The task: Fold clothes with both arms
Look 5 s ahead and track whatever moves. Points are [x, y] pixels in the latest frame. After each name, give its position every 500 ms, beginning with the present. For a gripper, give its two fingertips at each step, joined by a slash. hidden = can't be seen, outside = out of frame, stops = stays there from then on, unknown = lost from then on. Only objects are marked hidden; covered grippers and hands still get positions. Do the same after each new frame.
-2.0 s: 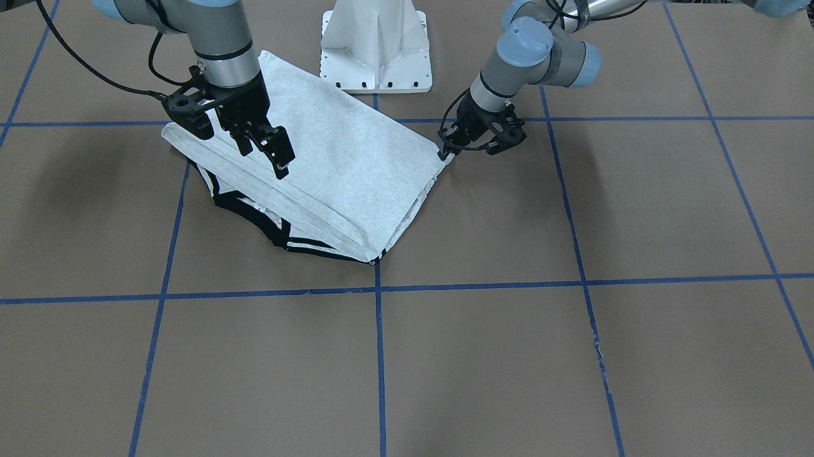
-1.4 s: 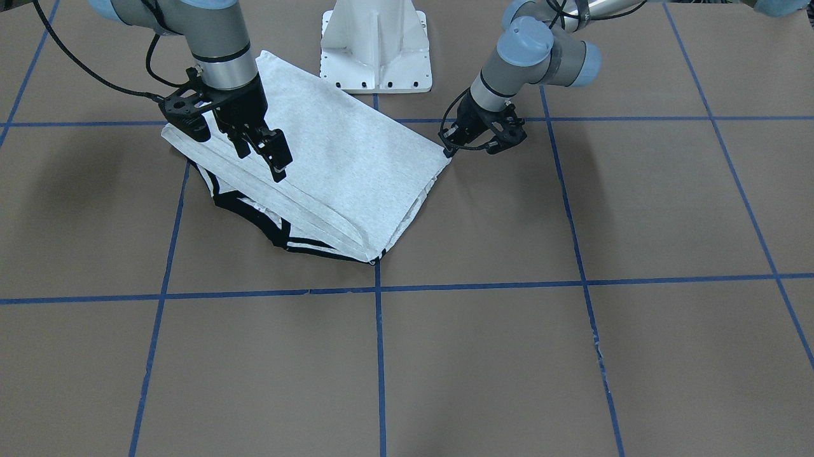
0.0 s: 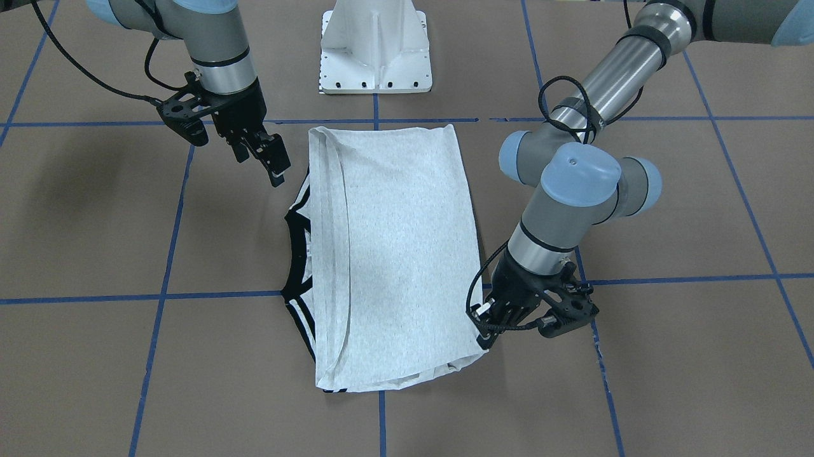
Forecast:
robot's left gripper: [484, 345]/[484, 345] [485, 366]/[471, 371] [503, 330]/[475, 336] [514, 313]/[487, 318] stops
robot's right gripper: [278, 184]/[245, 162] [285, 186]/[252, 166] [330, 177]/[290, 164] [363, 161]/[321, 158] [354, 160]/[312, 162] [311, 170]/[269, 172] [294, 164]/[250, 168] [333, 165]/[291, 159] [357, 161]/[324, 146] [353, 161]/[328, 145] [348, 161]/[322, 144]

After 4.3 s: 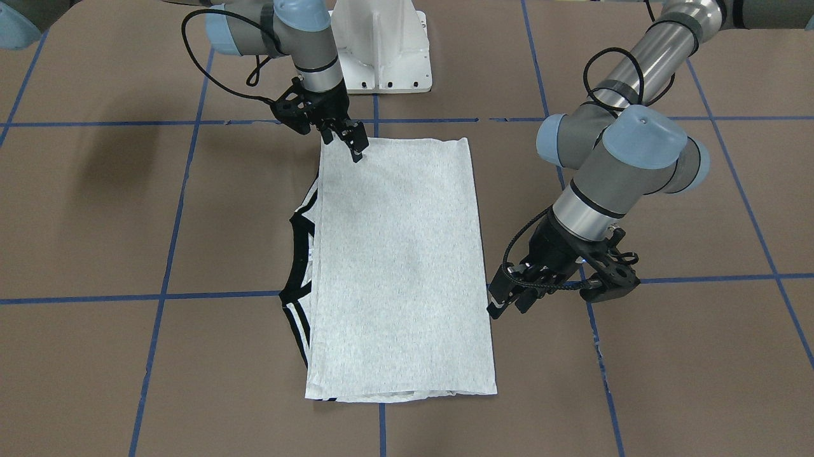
robot's left gripper: [519, 310]/[492, 315] [517, 308]/[491, 313] [516, 308]/[490, 313] [517, 308]/[491, 313] [517, 308]/[490, 313] [518, 307]/[491, 311] [519, 302]/[493, 306] [520, 283]/[495, 287] [473, 189]/[454, 192] [462, 148]/[444, 154] [462, 138]/[444, 146]
robot's right gripper: [357, 160]/[330, 144] [349, 162]/[324, 144] [348, 161]/[322, 143] [348, 161]/[327, 146] [340, 159]/[335, 154] [340, 163]/[338, 161] [343, 162]/[341, 161] [341, 162]/[339, 160] stops

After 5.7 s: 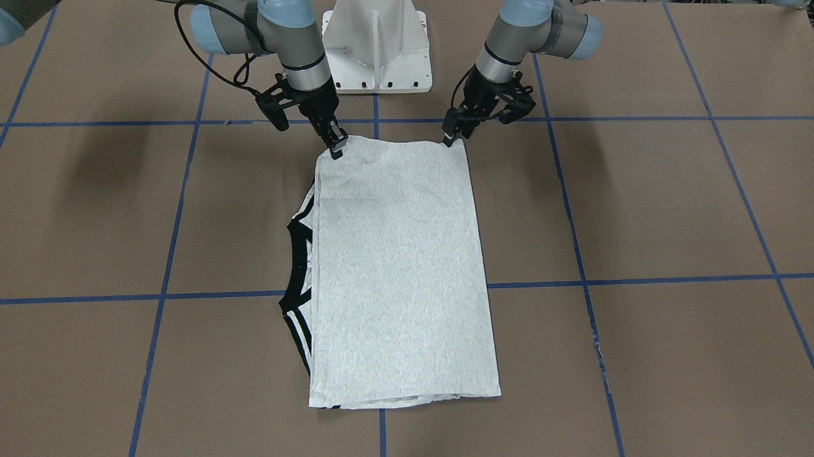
grey shirt with black stripes: [393, 278] [393, 277] [393, 276] [389, 251] [385, 226] [385, 233] [386, 250] [387, 268] stops
robot's left gripper: [463, 139]/[446, 147] [462, 142]/[448, 148] [453, 138]/[453, 139] [450, 92]/[449, 92] [450, 84]/[450, 84] [459, 139]/[458, 140] [467, 191]/[466, 192] [481, 225]/[480, 225] [482, 230]/[481, 231] [486, 245]/[485, 245] [482, 267]/[481, 267]
robot's right gripper: [337, 158]/[336, 156] [338, 158]/[336, 156] [338, 155]/[336, 153] [325, 115]/[323, 114] [315, 112]/[314, 110] [313, 165]/[311, 163] [312, 208]/[311, 206] [331, 246]/[330, 244] [333, 264]/[332, 261] [330, 273]/[328, 270] [330, 278]/[328, 275]

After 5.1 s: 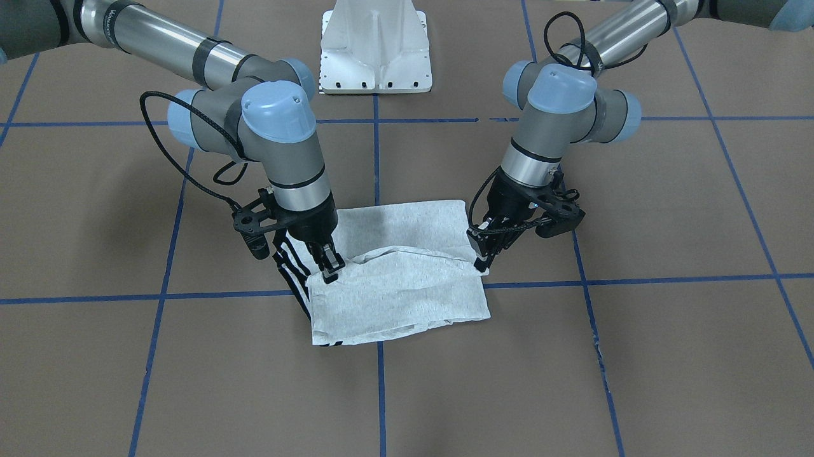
robot's left gripper: [482, 270]/[481, 271] [515, 291]/[498, 297] [580, 301]/[535, 303] [737, 300]/[680, 282] outside/[807, 258] outside outside outside outside stops
robot's right gripper: [331, 282]/[329, 279] [318, 341]/[300, 316] [244, 376]/[210, 343] [62, 368]/[14, 351] outside outside outside outside outside outside outside

